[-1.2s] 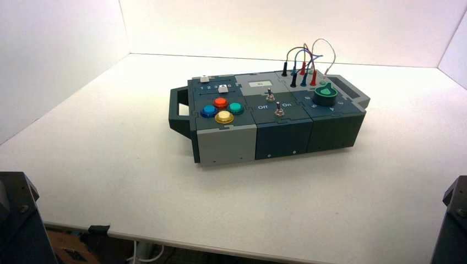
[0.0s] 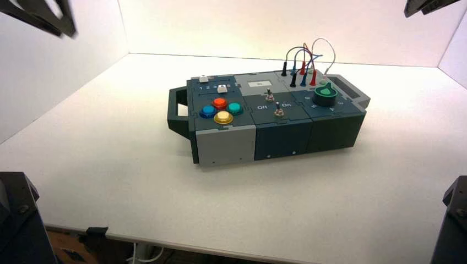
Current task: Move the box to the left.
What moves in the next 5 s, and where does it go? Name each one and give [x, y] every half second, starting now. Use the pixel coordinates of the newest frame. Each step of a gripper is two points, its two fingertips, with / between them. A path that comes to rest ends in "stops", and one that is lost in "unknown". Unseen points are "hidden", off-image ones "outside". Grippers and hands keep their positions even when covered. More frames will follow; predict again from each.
grey control box with buttons and wires: [269, 114] [269, 114] [269, 114] [260, 114] [248, 114] [228, 112] [212, 109] [191, 110] [169, 111] stops
left gripper: [61, 36]/[74, 38] [109, 72]/[115, 71] [132, 96]/[137, 95] [137, 108]/[142, 106] [139, 117]/[143, 116] [125, 115]/[130, 113] [111, 110]/[115, 109] [99, 101]/[103, 99] [87, 91]/[91, 89] [77, 67]/[81, 66] [65, 39]/[81, 37]
right gripper: [406, 17]/[424, 14] [384, 60]/[390, 60] [380, 91]/[383, 91] [365, 102]/[368, 102] [345, 110]/[349, 111] [325, 108]/[328, 109] [308, 103]/[311, 104] [288, 102]/[292, 103] [268, 101]/[271, 102] [283, 87]/[287, 88] [298, 26]/[306, 25]

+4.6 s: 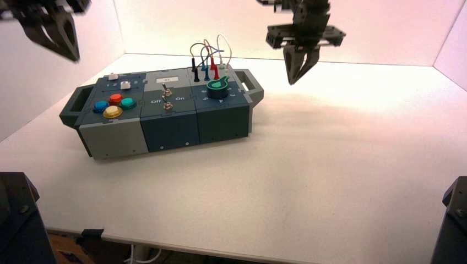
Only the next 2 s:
left gripper: [75, 61]/[80, 60] [63, 33]/[82, 31] [76, 36]/[95, 36] [89, 40]/[108, 41] [99, 42]/[119, 44]
right gripper: [289, 84]/[293, 85] [301, 12]/[309, 10] [310, 16]/[325, 13] [318, 21]/[340, 16] [325, 24]/[352, 19]

